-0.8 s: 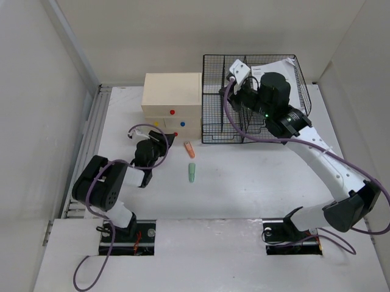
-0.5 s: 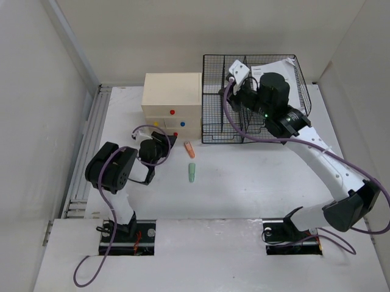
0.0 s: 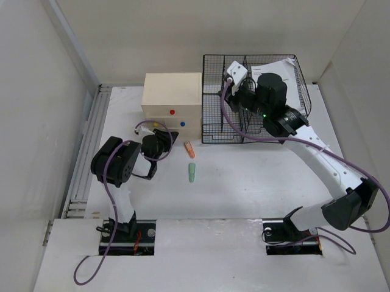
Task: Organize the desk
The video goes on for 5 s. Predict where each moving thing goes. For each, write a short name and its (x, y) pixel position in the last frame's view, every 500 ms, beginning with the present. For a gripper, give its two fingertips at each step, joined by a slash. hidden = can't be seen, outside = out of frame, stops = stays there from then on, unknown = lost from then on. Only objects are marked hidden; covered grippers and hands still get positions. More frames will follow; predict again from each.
cream drawer with red knob: (175, 126) (175, 134) (174, 137) stops
orange highlighter: (190, 149) (189, 154) (189, 156) (189, 156) (189, 156) (189, 156) hidden (186, 159) (180, 149) hidden hidden
robot's left gripper: (175, 134)/(176, 132) (174, 144)/(175, 142) (174, 161)/(176, 157) (174, 138)/(175, 138) (151, 121)/(162, 122) (132, 138)/(152, 143) (128, 141)/(149, 146) stops
robot's right gripper: (218, 92)/(218, 92) (217, 93)/(217, 93) (212, 98)/(212, 98) (202, 131)/(207, 110) (186, 149)/(187, 147) (184, 160)/(189, 152) (187, 162)/(192, 154) (190, 158)/(191, 156) (181, 153)/(182, 149) (190, 130)/(192, 127) (191, 132)/(194, 128)

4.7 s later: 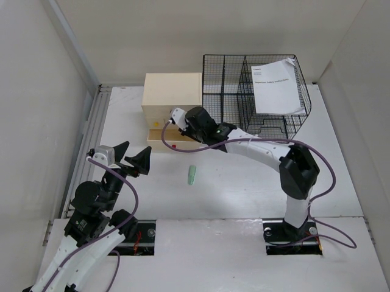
robot's right gripper: (193, 131)/(195, 127) (190, 134)/(193, 127) (188, 160)/(186, 154) (194, 172)/(189, 167) (194, 178)/(187, 173) (194, 177)/(189, 174) (187, 172)/(184, 169) (175, 129)/(175, 124) (178, 134)/(179, 126) (172, 138)/(172, 138) (180, 151)/(180, 151)

